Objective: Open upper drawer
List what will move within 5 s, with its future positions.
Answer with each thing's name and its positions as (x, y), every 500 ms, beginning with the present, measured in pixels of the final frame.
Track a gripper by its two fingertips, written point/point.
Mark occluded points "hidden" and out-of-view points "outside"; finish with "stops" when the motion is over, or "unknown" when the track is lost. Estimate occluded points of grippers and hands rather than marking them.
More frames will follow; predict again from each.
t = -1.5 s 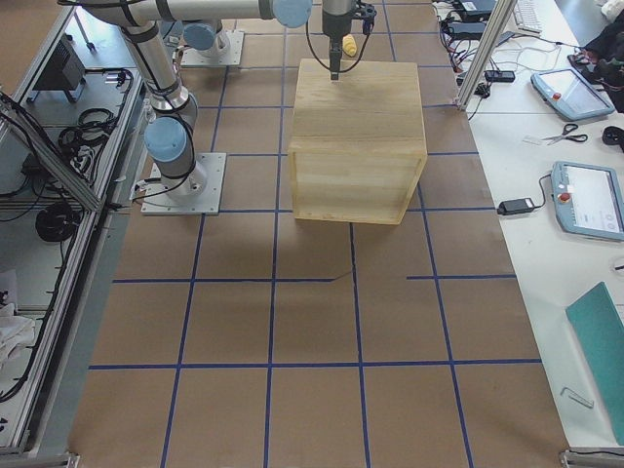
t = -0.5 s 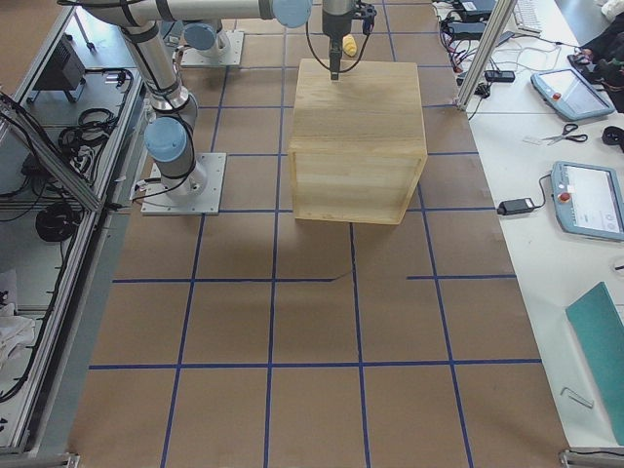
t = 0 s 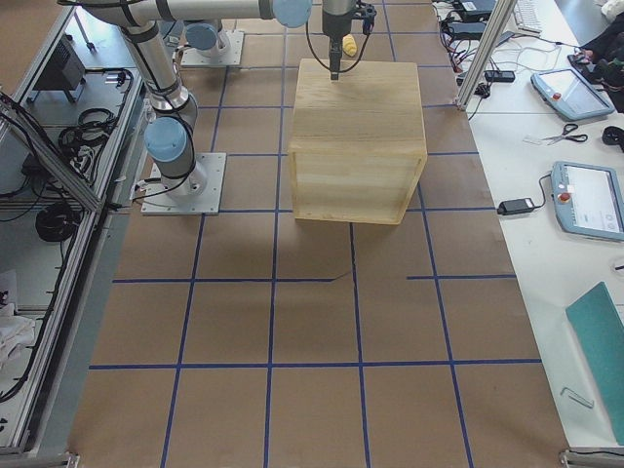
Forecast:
right gripper: outside outside outside outside (348, 46)/(348, 40) (348, 51)/(348, 45) (349, 59)/(349, 53) (350, 63)/(350, 57) (351, 66)/(351, 59) stops

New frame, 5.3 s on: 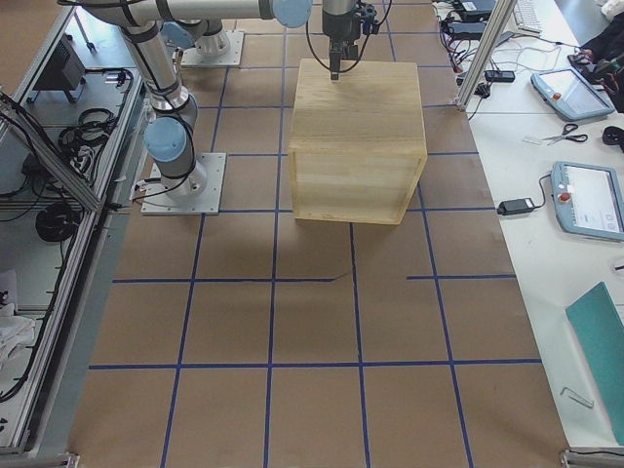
wooden upper drawer: hidden hidden hidden hidden hidden (358, 92) (358, 86) (359, 80) (359, 74) (359, 69) (361, 64)
right gripper: (353, 69)/(353, 62) (355, 69)/(355, 62) (358, 69)/(358, 62) (360, 69)/(360, 62) (363, 68)/(362, 61) (365, 64)/(364, 57) (368, 57)/(367, 51) (371, 50)/(370, 45) (374, 44)/(373, 39) (377, 39)/(376, 35) (379, 34)/(378, 30)

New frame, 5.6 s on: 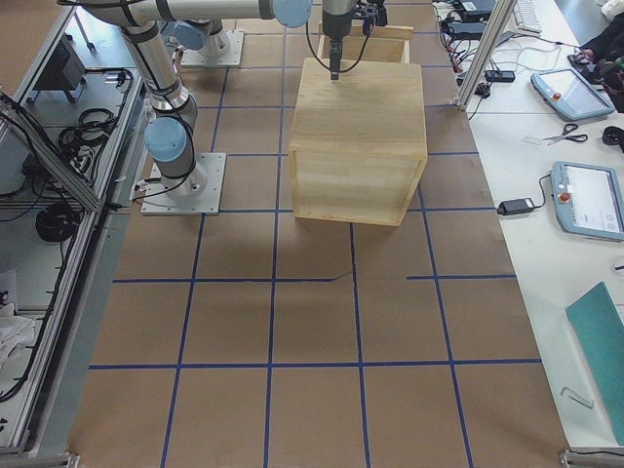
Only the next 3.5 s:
right gripper: (383, 28)/(382, 23) (383, 26)/(382, 22) (381, 21)/(380, 17) (379, 11)/(378, 7) outside outside outside outside

